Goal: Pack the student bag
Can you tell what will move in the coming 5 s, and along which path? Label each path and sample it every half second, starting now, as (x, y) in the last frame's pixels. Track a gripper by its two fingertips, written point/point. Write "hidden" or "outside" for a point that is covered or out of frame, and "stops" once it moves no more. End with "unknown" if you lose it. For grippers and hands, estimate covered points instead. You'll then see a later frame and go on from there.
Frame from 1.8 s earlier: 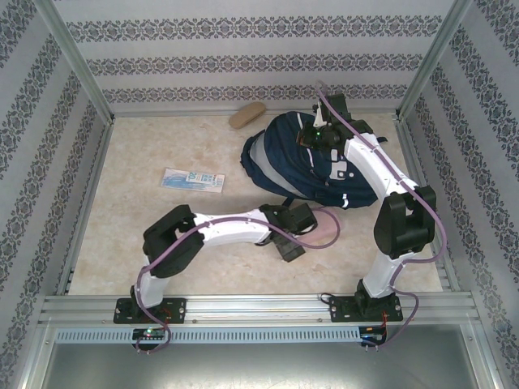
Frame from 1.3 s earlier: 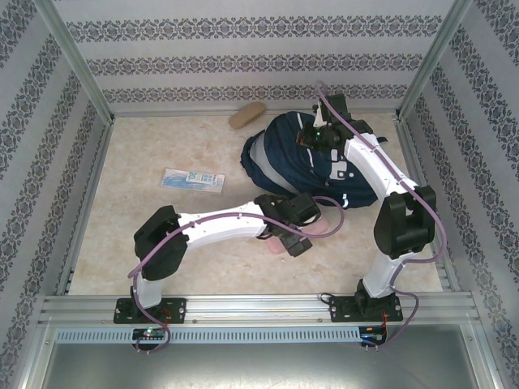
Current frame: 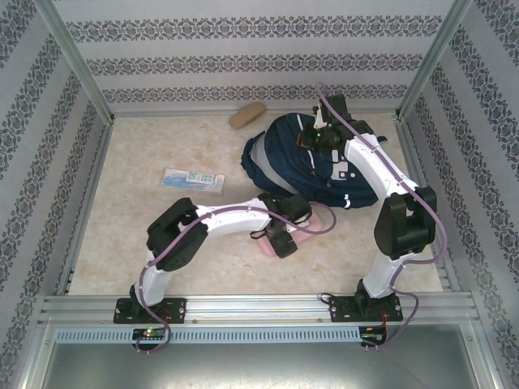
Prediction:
pink pencil case: (291, 234) (261, 189) (252, 163) (264, 161) (279, 162) (284, 167) (283, 168) (281, 168) (281, 170) (281, 172) hidden
flat blue and white stationery packet: (193, 181) (193, 181) (193, 181) (193, 181) (193, 181) (193, 181) (193, 181) (193, 181) (193, 181) (193, 181) (203, 193)
robot's left gripper: (273, 227)/(285, 249) (243, 192)/(264, 209) (230, 165)/(256, 172) (255, 166)/(280, 167) (271, 174)/(293, 171) (271, 177)/(297, 176) (277, 178)/(303, 176) (256, 167)/(284, 165) (185, 175)/(203, 167) (190, 174)/(204, 168) (205, 189)/(216, 186)
robot's right gripper: (302, 142)/(303, 142) (302, 146)/(303, 146) (307, 145)/(307, 145) (311, 138)/(311, 138) (307, 139)/(308, 140) (308, 143)/(309, 143) (308, 141)/(308, 141) (306, 139)/(307, 139) (299, 142)/(300, 142) (291, 149)/(292, 149) (271, 151)/(280, 153)

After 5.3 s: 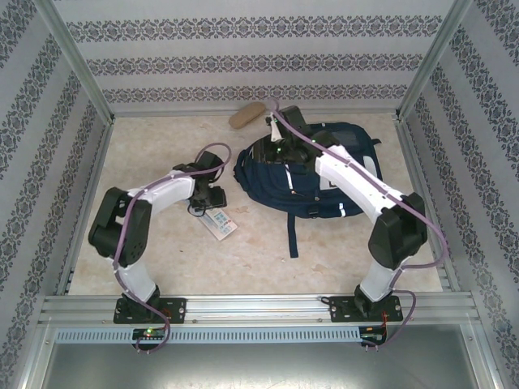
flat blue and white stationery packet: (210, 215) (210, 214) (211, 213) (212, 205) (212, 193) (212, 190) (222, 184) (252, 173) (273, 169) (282, 176) hidden
robot's left gripper: (207, 207)/(221, 204) (194, 219)/(206, 212) (195, 220)/(207, 211) (210, 206)/(215, 201) (213, 193)/(214, 192) (214, 190)/(215, 189) (219, 181)/(220, 181) (252, 171)/(253, 170) (289, 164)/(290, 163) (273, 166)/(291, 160) (237, 150)/(258, 144)
robot's right gripper: (256, 154)/(265, 154) (223, 199)/(227, 199) (222, 209)/(225, 209) (221, 209)/(223, 209) (233, 180)/(241, 179) (264, 162)/(276, 160) (272, 162)/(272, 162) (293, 134)/(294, 134) (291, 138)/(292, 138) (292, 140)/(293, 140) (288, 146)/(289, 146)

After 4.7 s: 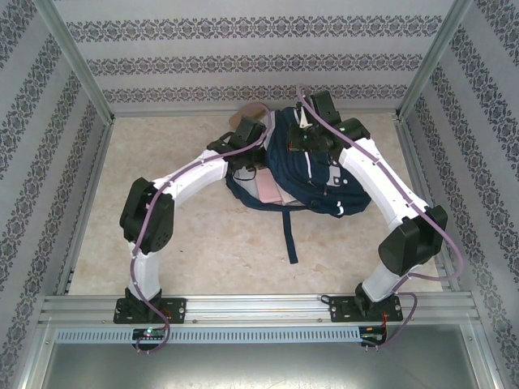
navy blue backpack: (304, 165) (303, 169) (302, 173) stops
pink pencil case: (269, 177) (270, 182) (270, 187) (270, 190) stops
tan glasses case: (247, 115) (249, 114) (250, 113) (248, 114) (231, 124) (213, 134) (213, 130) (214, 128) (220, 132) (219, 133) (236, 151)
robot's left gripper: (265, 162)/(284, 157) (229, 136)/(249, 129) (235, 122)/(252, 114) (236, 115)/(247, 103) (226, 128)/(238, 114) (210, 165)/(224, 152) (194, 156)/(216, 144) (197, 136)/(222, 136) (206, 133)/(227, 135) (209, 144)/(223, 145) (204, 163)/(218, 162)
robot's right gripper: (292, 139)/(293, 139) (288, 150)/(289, 150) (287, 165)/(288, 165) (283, 169)/(284, 169) (282, 170)/(283, 170) (280, 171)/(281, 171) (278, 172)/(279, 172) (278, 173)/(279, 173) (278, 174)/(279, 174) (278, 174)/(279, 174) (283, 162)/(284, 162)

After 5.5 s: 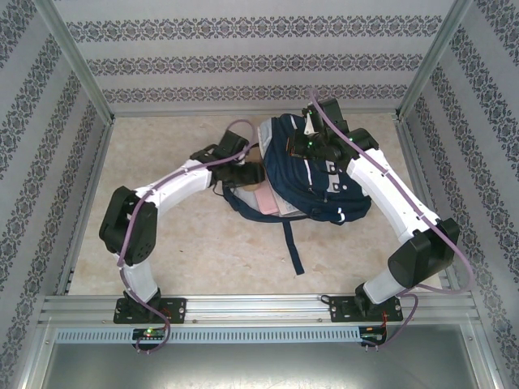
navy blue backpack: (302, 173) (302, 173) (302, 173) (302, 173) (301, 173) (299, 176) (295, 182) (294, 181) (298, 169) (301, 162) (304, 161)
pink pencil case: (266, 190) (266, 189) (266, 189) (266, 190) (265, 190) (264, 190) hidden hidden (285, 204) hidden hidden
tan glasses case: (253, 169) (253, 182) (258, 180) (264, 177) hidden hidden hidden hidden hidden hidden hidden
robot's left gripper: (246, 180)/(260, 177) (245, 190)/(259, 187) (245, 190)/(259, 187) (280, 177)/(294, 174) (272, 181)/(296, 177) (220, 176)/(243, 171) (224, 176)/(231, 176) (220, 197)/(220, 197) (263, 201)/(268, 200) (244, 198)/(262, 196) (217, 185)/(234, 180)
robot's right gripper: (290, 146)/(291, 146) (292, 148)/(293, 148) (292, 149)/(293, 149) (292, 149)/(292, 149) (292, 149)/(293, 149) (286, 153)/(287, 154) (265, 184)/(266, 184) (259, 191)/(260, 191) (288, 174)/(293, 174) (286, 169)/(296, 169) (261, 191)/(271, 191)

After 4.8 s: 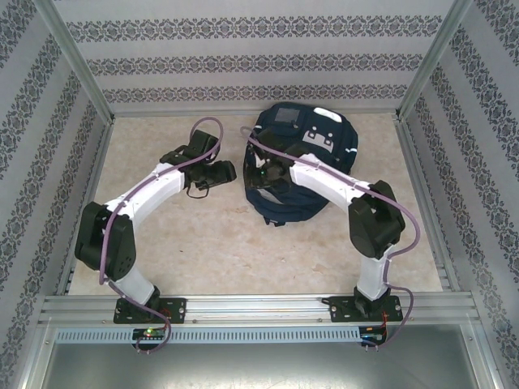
navy blue backpack: (300, 161) (309, 161) (313, 160) (315, 160) (305, 160) (268, 159) (266, 156) (272, 152) stops
robot's left gripper: (215, 182)/(232, 176) (226, 187)/(241, 183) (252, 170)/(267, 166) (260, 148)/(271, 143) (251, 158)/(252, 158) (227, 187)/(228, 187) (232, 191)/(232, 191) (239, 187)/(240, 186) stops
robot's right gripper: (250, 182)/(260, 181) (308, 194)/(318, 196) (313, 183)/(324, 185) (287, 195)/(298, 196) (286, 203)/(297, 203) (287, 188)/(298, 188) (254, 201)/(262, 199) (249, 203)/(256, 202) (245, 203)/(253, 204) (246, 201)/(253, 202) (251, 200)/(252, 200)

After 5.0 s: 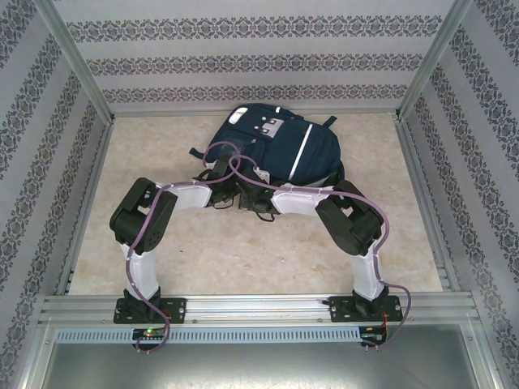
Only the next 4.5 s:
navy blue backpack: (275, 150) (259, 149) (245, 149) (243, 150) (243, 150) (243, 150) (239, 149) (232, 151) (232, 154) (233, 156)
robot's left gripper: (240, 185)/(240, 185) (223, 179)/(223, 179) (196, 169)/(198, 167) (207, 175)/(220, 166) (246, 199)/(258, 191) (253, 199)/(263, 192) (253, 193)/(253, 193) (212, 188)/(212, 188) (193, 189)/(203, 178) (241, 196)/(253, 181)
robot's right gripper: (251, 200)/(252, 200) (270, 200)/(270, 200) (275, 194)/(276, 194) (272, 197)/(273, 197) (271, 196)/(272, 196) (275, 196)/(275, 196) (273, 196)/(274, 196) (278, 193)/(279, 193) (271, 196)/(271, 196) (270, 197)/(271, 197)

